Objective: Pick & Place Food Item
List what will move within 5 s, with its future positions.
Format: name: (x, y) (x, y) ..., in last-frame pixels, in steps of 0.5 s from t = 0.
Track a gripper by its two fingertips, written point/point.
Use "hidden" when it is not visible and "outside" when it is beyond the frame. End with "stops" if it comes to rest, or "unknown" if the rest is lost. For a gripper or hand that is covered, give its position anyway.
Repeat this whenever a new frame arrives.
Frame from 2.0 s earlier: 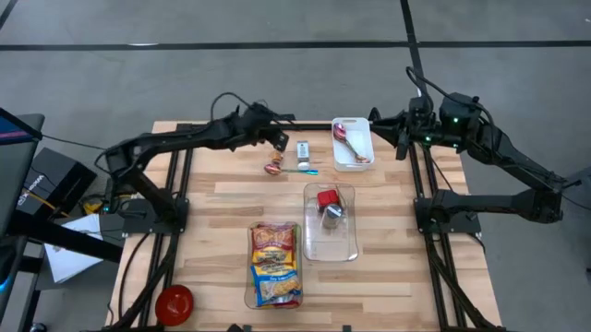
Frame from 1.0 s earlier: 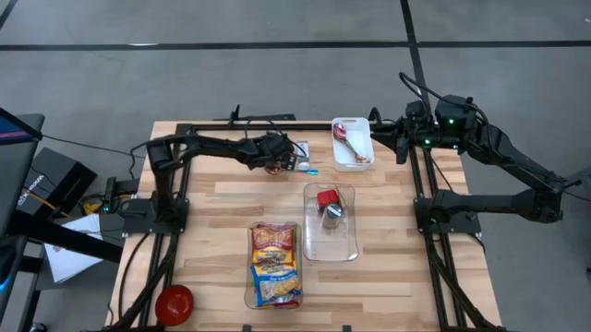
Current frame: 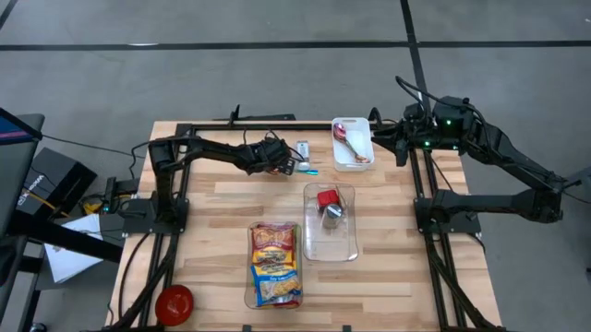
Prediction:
small brown spice jar: hidden hidden hidden (295, 165) (299, 171) (301, 174) stops
robot's left gripper: (271, 158)/(283, 162) (274, 162)/(283, 164) (289, 158)/(295, 164) (303, 165)/(302, 172) (305, 180)/(302, 187) stops
robot's right gripper: (371, 139)/(373, 134) (371, 139)/(373, 134) (370, 138)/(373, 132) (350, 144)/(351, 135) (322, 163)/(320, 141) (315, 182)/(309, 160) (307, 186)/(300, 164) (308, 187)/(301, 165) (309, 188)/(301, 168) stops

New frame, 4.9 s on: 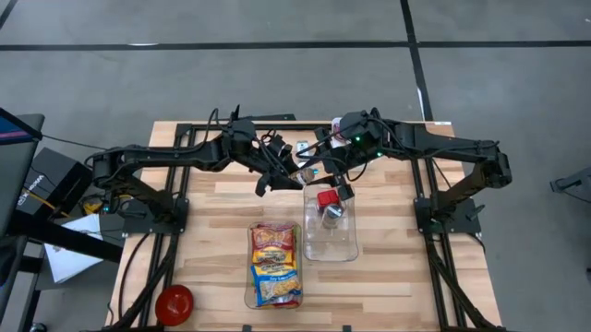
small brown spice jar: (302, 175) (306, 174) (323, 184) (335, 203) (336, 222) hidden hidden hidden hidden hidden hidden
robot's left gripper: (307, 178)/(303, 186) (306, 171)/(303, 182) (284, 159)/(284, 173) (253, 117)/(261, 131) (246, 111)/(255, 125) (248, 116)/(256, 129) (256, 137)/(259, 153) (245, 136)/(243, 155) (240, 134)/(237, 153) stops
robot's right gripper: (307, 184)/(302, 172) (308, 184)/(304, 171) (326, 189)/(323, 179) (341, 206)/(340, 196) (338, 227)/(340, 217) (340, 233)/(346, 226) (342, 236)/(350, 231) (322, 243)/(331, 238) (322, 249)/(330, 243) (317, 248)/(325, 242) (310, 251)/(319, 243)

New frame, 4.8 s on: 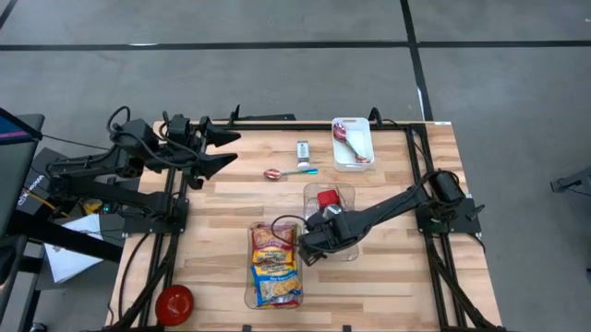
robot's left gripper: (241, 135)/(238, 154) (241, 135)/(238, 153) (241, 137)/(238, 155) (253, 138)/(253, 158) (270, 100)/(280, 116) (283, 108)/(292, 121) (253, 151)/(265, 158) (251, 172)/(261, 169) (257, 172)/(263, 169) (264, 174)/(270, 171) (266, 177)/(271, 176)
robot's right gripper: (314, 248)/(324, 240) (312, 246)/(322, 239) (335, 215)/(347, 210) (358, 179)/(369, 172) (376, 139)/(387, 135) (380, 122)/(393, 118) (387, 119)/(399, 114) (385, 122)/(397, 117) (384, 123)/(396, 117) (386, 121)/(397, 115) (388, 117)/(400, 112)

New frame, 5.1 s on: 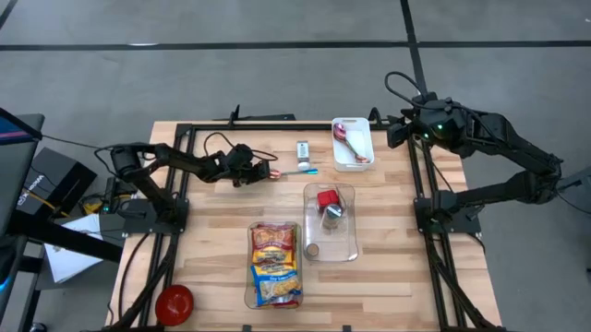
iridescent spoon with blue handle: (290, 172) (291, 172) (292, 167) (296, 165) (299, 163) (297, 155) (296, 153) (296, 153) (300, 151) (322, 139) (346, 134)
robot's left gripper: (266, 178)/(271, 177) (268, 177)/(269, 177) (269, 170)/(269, 170) (271, 165)/(271, 165) (272, 155)/(272, 155) (271, 153)/(271, 153) (271, 152)/(271, 152) (271, 152)/(271, 152) (271, 154)/(272, 156) stops
robot's right gripper: (389, 117)/(401, 111) (389, 116)/(401, 110) (386, 115)/(398, 109) (372, 119)/(381, 110) (344, 151)/(347, 141) (324, 158)/(325, 148) (316, 163)/(317, 154) (315, 158)/(315, 158) (318, 154)/(318, 154) (337, 144)/(337, 144) (358, 145)/(358, 145)

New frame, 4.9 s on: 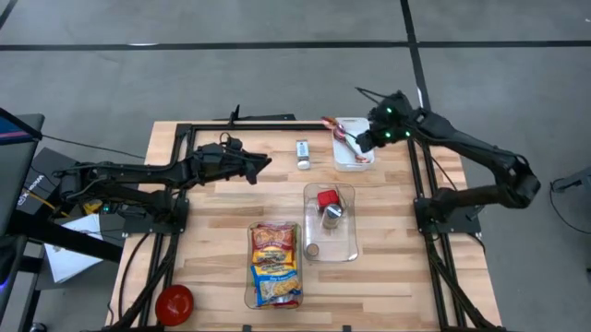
iridescent spoon with blue handle: (344, 132) (352, 140) (352, 139) (351, 141) (354, 139) (353, 139) (352, 148) stops
robot's right gripper: (355, 142)/(355, 142) (363, 153)/(363, 153) (361, 151)/(361, 151) (360, 152)/(360, 152) (362, 149)/(362, 149) (361, 150)/(362, 150) (359, 149)/(363, 149) (357, 148)/(363, 148) (360, 155)/(360, 155) stops

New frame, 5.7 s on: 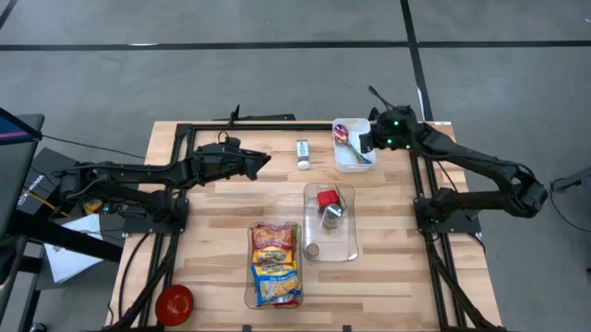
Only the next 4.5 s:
robot's left gripper: (267, 154)/(271, 156) (267, 154)/(271, 156) (266, 152)/(270, 154) (271, 123)/(278, 128) (298, 130)/(307, 132) (298, 139)/(310, 141) (293, 139)/(309, 140) (294, 146)/(310, 147) (296, 162)/(312, 163) (306, 165)/(322, 166)
robot's right gripper: (359, 137)/(359, 137) (362, 129)/(368, 127) (364, 130)/(373, 128) (364, 131)/(372, 129) (364, 132)/(372, 131) (366, 135)/(373, 134) (366, 136)/(374, 134) (366, 138)/(373, 137) (367, 141)/(374, 140) (367, 145)/(374, 143)

